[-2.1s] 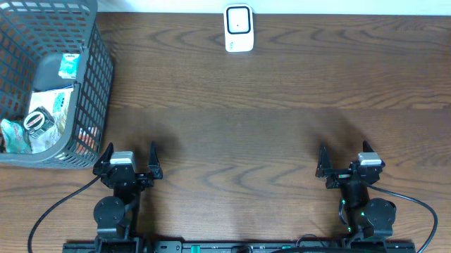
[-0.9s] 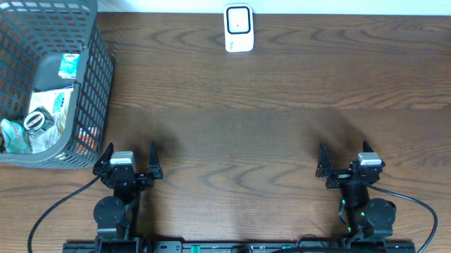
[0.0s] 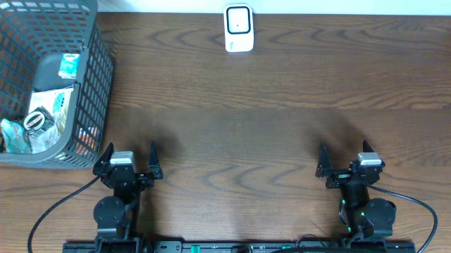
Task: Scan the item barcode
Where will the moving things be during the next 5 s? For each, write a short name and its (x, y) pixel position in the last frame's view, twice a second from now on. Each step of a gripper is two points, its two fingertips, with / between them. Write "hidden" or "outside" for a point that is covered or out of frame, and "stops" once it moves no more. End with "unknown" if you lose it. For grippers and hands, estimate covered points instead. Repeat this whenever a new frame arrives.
robot's left gripper: (113, 144)/(151, 143) (113, 144)/(151, 143) (130, 137)/(160, 138) (100, 125)/(135, 142) (5, 24)/(74, 17) outside outside outside/(30, 78) (35, 99)/(69, 95) (37, 117)/(69, 114) (49, 109)/(75, 112)

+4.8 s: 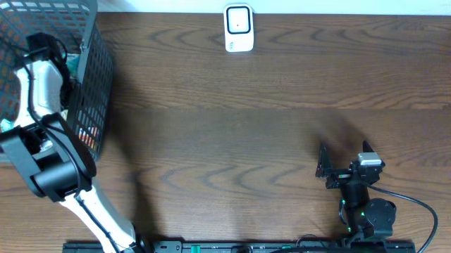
white snack bag with blue edges: (49, 119) (51, 119) (49, 121) (56, 108) (68, 95) (75, 90) (75, 90) (75, 90) (75, 90) (70, 85) (45, 58)
robot's left gripper: (43, 109)/(74, 109) (53, 113)/(71, 116) (49, 122)/(50, 122) (48, 89)/(49, 89) (8, 41)/(10, 40) outside/(38, 53) (4, 98)/(42, 84) (47, 91)/(79, 85) (62, 83)/(93, 79) (72, 93)/(88, 92) (60, 79)/(64, 78)

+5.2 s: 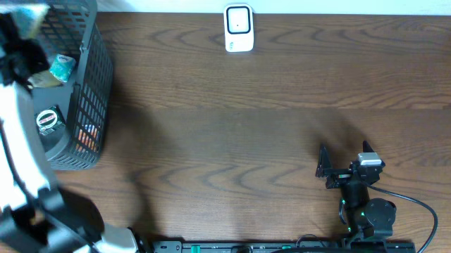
white snack bag with blue edges: (34, 46) (45, 36) (125, 33) (193, 56) (247, 91) (247, 91) (247, 91) stops
robot's left gripper: (19, 53)/(23, 52) (31, 31)/(34, 28) (136, 27)/(140, 26) (214, 57)/(218, 56) (236, 82)/(252, 79) (224, 60)/(242, 58) (216, 49)/(217, 49) (246, 87)/(248, 87) (244, 95)/(245, 96) (254, 57)/(255, 58) (251, 83)/(254, 83)

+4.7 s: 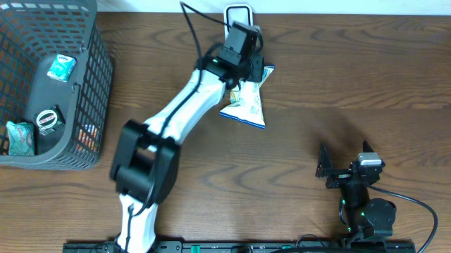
robot's left gripper: (254, 66)/(256, 66) (250, 83)/(253, 83) (246, 82)/(249, 82) (240, 113)/(243, 113) (252, 71)/(256, 71) (236, 88)/(260, 92) (224, 82)/(257, 87) (227, 118)/(257, 121) (230, 114)/(262, 119) (242, 88)/(269, 91) (236, 100)/(265, 106)

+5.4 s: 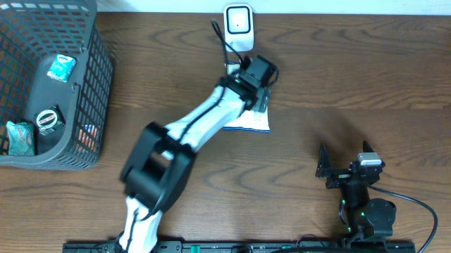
robot's left gripper: (226, 84)/(257, 93) (100, 14)/(144, 3) outside/(19, 77) outside/(27, 110) (11, 135)/(41, 125) (13, 144)/(42, 134) (21, 143)/(43, 134) (18, 144)/(42, 136) (14, 144)/(38, 136) (10, 140)/(35, 131) (15, 151)/(37, 143)

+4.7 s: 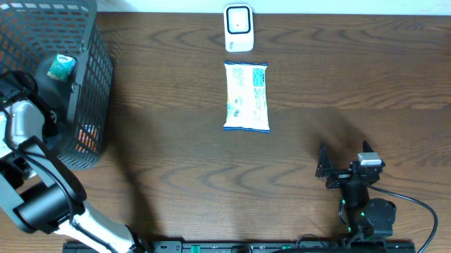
crinkled teal packet: hidden hidden hidden hidden (74, 42) (157, 66) (207, 87) (212, 93) stops
robot's left gripper: (17, 144)/(41, 136) (12, 154)/(34, 145) (33, 151)/(37, 150) (9, 117)/(12, 115) (39, 47)/(41, 45) (184, 68)/(187, 68) (201, 88)/(213, 88) (172, 54)/(194, 53) outside/(23, 41) outside/(5, 39) outside/(30, 39)

